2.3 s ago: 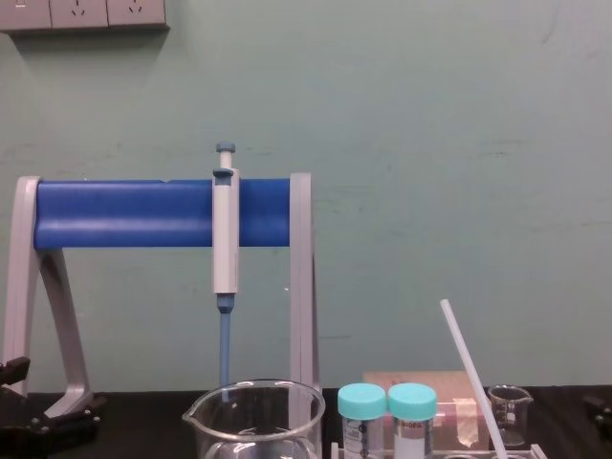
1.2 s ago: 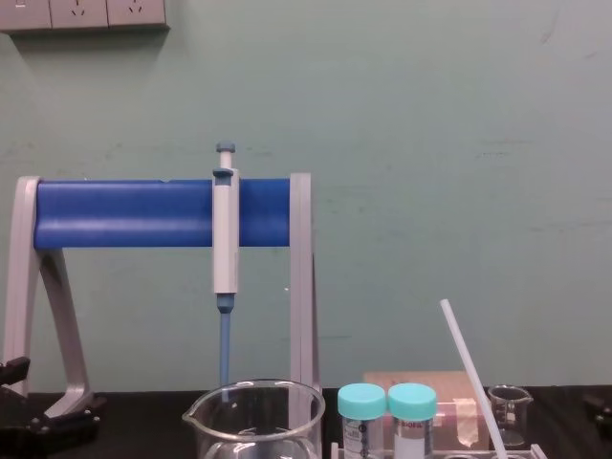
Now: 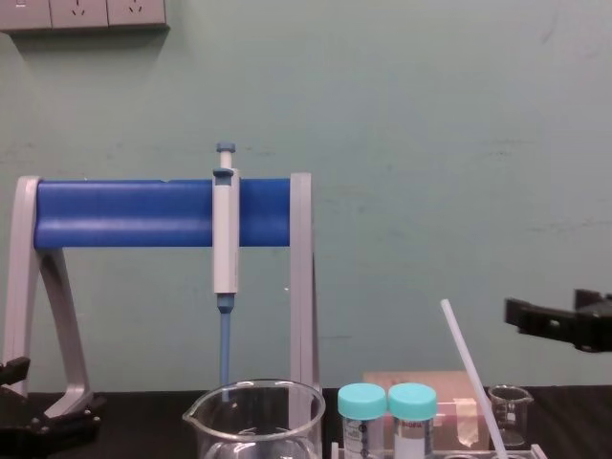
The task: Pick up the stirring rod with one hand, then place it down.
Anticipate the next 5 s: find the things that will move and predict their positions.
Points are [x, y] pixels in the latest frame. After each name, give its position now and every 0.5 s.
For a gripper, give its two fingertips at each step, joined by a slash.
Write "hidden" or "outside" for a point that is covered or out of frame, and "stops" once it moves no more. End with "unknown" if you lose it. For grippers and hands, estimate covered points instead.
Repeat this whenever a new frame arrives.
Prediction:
white plastic stirring rod: [490, 419] [490, 419] [490, 419] [490, 419] [490, 419] [492, 419] [497, 419] [496, 404] [497, 366] [506, 310] [515, 254]
right gripper: [509, 311]/[579, 300] [450, 328]/[517, 316] [428, 348]/[494, 335] [425, 352]/[489, 339] [429, 351]/[482, 340] [446, 349]/[474, 343] [455, 348]/[470, 344] [454, 329]/[468, 326] [457, 288]/[472, 285] [470, 230]/[486, 228] [483, 173]/[500, 171]

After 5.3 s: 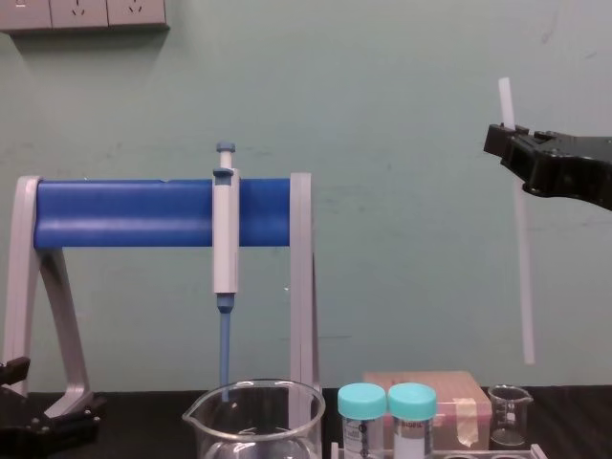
white plastic stirring rod: [520, 221] [517, 226] [515, 227] [515, 227] [513, 227] [512, 232] [510, 240] [510, 266] [513, 321] [503, 331] [499, 354]
right gripper: [491, 139]/[509, 137] [488, 142]/[506, 141] [485, 144]/[503, 142] [485, 144]/[503, 142] [482, 144]/[501, 142] [481, 150]/[499, 148] [480, 158]/[497, 155] [480, 185]/[497, 182] [481, 240]/[498, 236] [472, 251]/[490, 247] [469, 275]/[485, 271]

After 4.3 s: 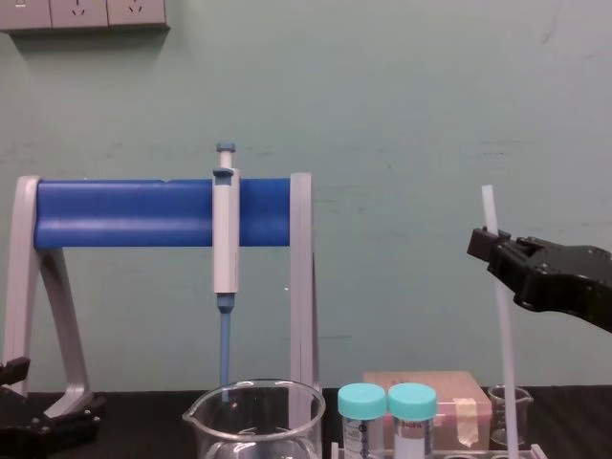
white plastic stirring rod: [505, 324] [499, 342] [498, 372] [498, 395] [495, 405] [484, 413] [477, 418] stops
right gripper: [474, 243]/[491, 239] [470, 262]/[487, 258] [467, 294]/[483, 289] [465, 319]/[481, 314] [462, 330]/[481, 324] [451, 331]/[484, 321] [438, 334]/[492, 317] [481, 297]/[550, 282] [544, 323]/[601, 313] [566, 356]/[610, 346] [566, 352]/[610, 343]

